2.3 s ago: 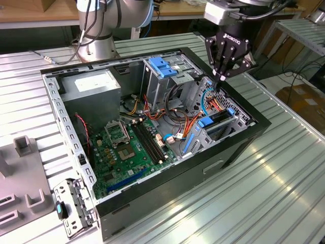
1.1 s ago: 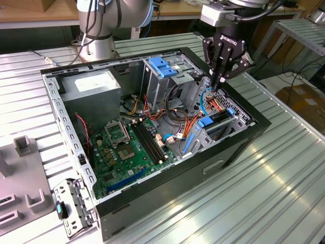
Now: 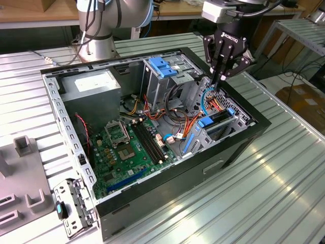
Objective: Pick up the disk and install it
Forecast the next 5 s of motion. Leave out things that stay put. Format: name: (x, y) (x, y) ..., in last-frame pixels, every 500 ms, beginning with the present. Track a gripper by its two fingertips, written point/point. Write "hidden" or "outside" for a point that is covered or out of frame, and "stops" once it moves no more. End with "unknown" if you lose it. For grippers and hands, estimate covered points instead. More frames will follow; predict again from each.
gripper: (214, 83)/(219, 86) (214, 84)/(219, 86) (213, 85)/(217, 88) (212, 87)/(216, 90) (214, 90)/(214, 90) (216, 91)/(218, 92) (215, 92)/(220, 95) (216, 95)/(218, 96) (218, 97)/(219, 98) stops

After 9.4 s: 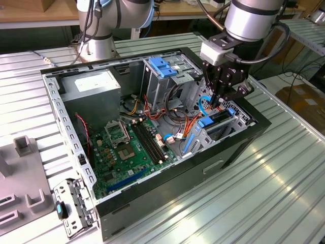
gripper: (215, 103)/(216, 104) (214, 103)/(216, 104) (215, 103)/(217, 105) (214, 105)/(216, 106) (216, 107)/(218, 108) (217, 108)/(219, 110) (216, 108)/(218, 110) (217, 109)/(219, 111) stops

